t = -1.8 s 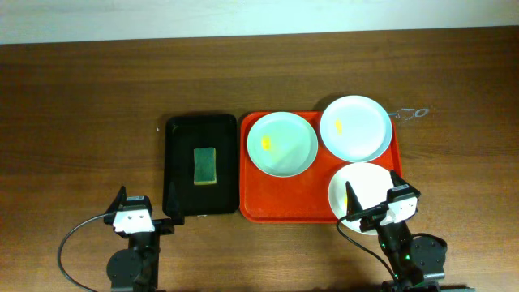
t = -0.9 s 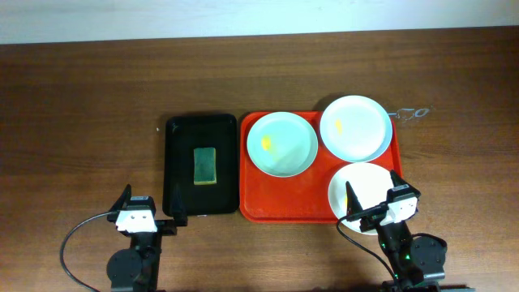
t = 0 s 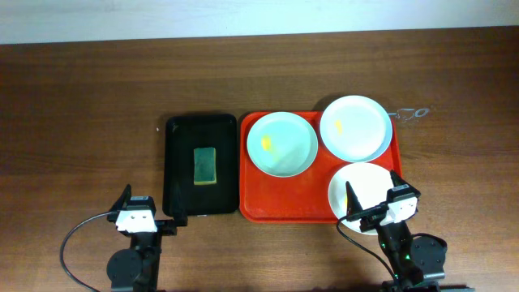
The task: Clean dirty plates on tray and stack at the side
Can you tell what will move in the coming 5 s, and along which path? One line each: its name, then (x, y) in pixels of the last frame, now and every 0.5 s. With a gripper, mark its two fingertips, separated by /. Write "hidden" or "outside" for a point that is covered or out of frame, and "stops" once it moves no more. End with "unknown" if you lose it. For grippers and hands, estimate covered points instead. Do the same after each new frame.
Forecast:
robot's left gripper: (129, 186)/(173, 183) (129, 186)/(173, 183) (129, 186)/(173, 183) (129, 186)/(173, 183) (133, 182)/(177, 182) (134, 174)/(183, 184) (141, 135)/(184, 136) (178, 137)/(194, 136) (172, 132)/(188, 131) stops
robot's right gripper: (348, 183)/(388, 173) (348, 183)/(388, 173) (348, 183)/(388, 173) (348, 183)/(388, 173) (345, 185)/(384, 172) (352, 184)/(393, 169) (347, 144)/(385, 146) (286, 176)/(307, 175) (247, 232)/(262, 218) (247, 233)/(253, 219) (253, 230)/(256, 220)

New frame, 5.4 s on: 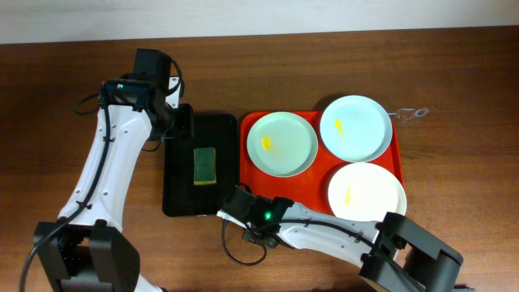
pale green plate: (282, 144) (282, 144) (281, 145) (279, 148) (279, 148) (279, 148) (278, 148) (278, 148) (280, 157) (283, 172) (280, 171)
robot's left gripper: (169, 130)/(190, 129) (168, 130)/(190, 128) (168, 130)/(190, 128) (168, 130)/(190, 128) (170, 132)/(189, 131) (195, 152)/(214, 151) (196, 150)/(215, 150) (195, 150)/(215, 150) (195, 150)/(215, 150) (194, 153)/(215, 153) (194, 159)/(214, 159)
robot's right gripper: (257, 223)/(259, 216) (256, 221)/(256, 221) (256, 225)/(256, 224) (254, 237)/(255, 227) (292, 162)/(325, 151) (311, 149)/(323, 150) (311, 146)/(318, 146) (314, 149)/(316, 149) (314, 152)/(314, 152) (310, 176)/(322, 177) (314, 171)/(314, 171)

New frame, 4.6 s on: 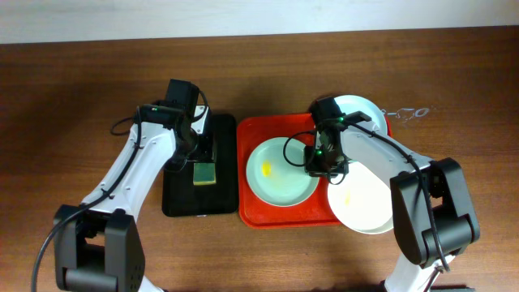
robot's left gripper: (194, 154)/(215, 154) (195, 163)/(218, 163) (196, 165)/(215, 165) (195, 165)/(215, 166) (194, 168)/(212, 168) (196, 168)/(208, 168) (195, 170)/(211, 169) (192, 164)/(220, 163) (197, 164)/(214, 163) (195, 165)/(216, 164) (196, 168)/(213, 167)

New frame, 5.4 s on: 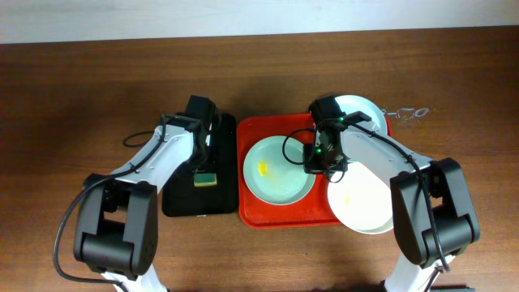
green and yellow sponge: (205, 168) (202, 164) (198, 160) (196, 159) (198, 159) (200, 159) (200, 159) (200, 159) (199, 160) (222, 150) (251, 139)
robot's left gripper: (196, 168)/(214, 167) (205, 168)/(205, 168) (196, 157)/(196, 157) (195, 158)/(195, 158) (199, 158)/(199, 158) (199, 158)/(199, 158) (199, 158)/(199, 158) (199, 157)/(199, 157) (199, 157)/(199, 157) (201, 139)/(201, 139) (240, 133)/(240, 133)

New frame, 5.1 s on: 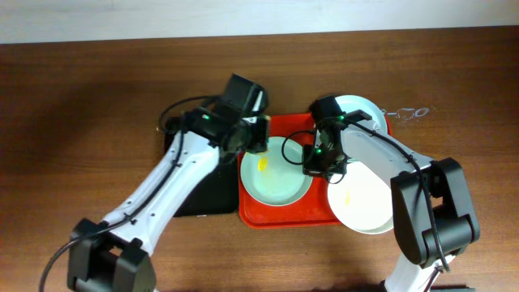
green and yellow sponge: (257, 136) (258, 152) (262, 165) (272, 168) (264, 159) (265, 157) (270, 158) (249, 156) (206, 156) (195, 166) (197, 169)
robot's left gripper: (254, 133)/(254, 133) (261, 154)/(261, 154) (264, 163)/(264, 163) (280, 167)/(280, 167) (261, 149)/(261, 149) (269, 165)/(269, 165) (289, 178)/(289, 178) (262, 146)/(262, 146) (197, 148)/(197, 148) (197, 169)/(197, 169) (194, 168)/(201, 168)

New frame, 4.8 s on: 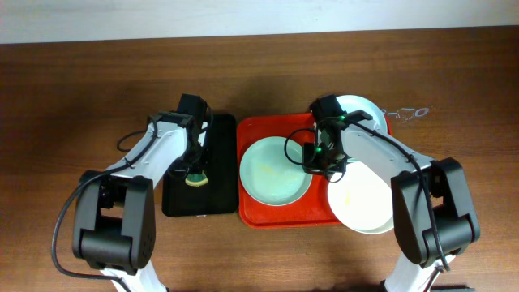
pale green plate: (276, 171) (277, 170) (279, 160) (269, 147) (240, 138) (216, 132) (208, 123) (213, 116) (221, 124) (285, 132) (429, 125)
robot's left gripper: (198, 168)/(198, 168) (185, 169)/(211, 170) (169, 143)/(206, 142) (143, 155)/(186, 148) (127, 166)/(169, 152) stops
robot's right gripper: (308, 172)/(313, 173) (312, 172)/(312, 172) (314, 159)/(314, 159) (315, 146)/(316, 146) (275, 138)/(275, 138) (254, 123)/(254, 123) (240, 112)/(240, 112) (243, 111)/(243, 111) (254, 125)/(254, 125) (314, 112)/(314, 112) (476, 146)/(476, 146)

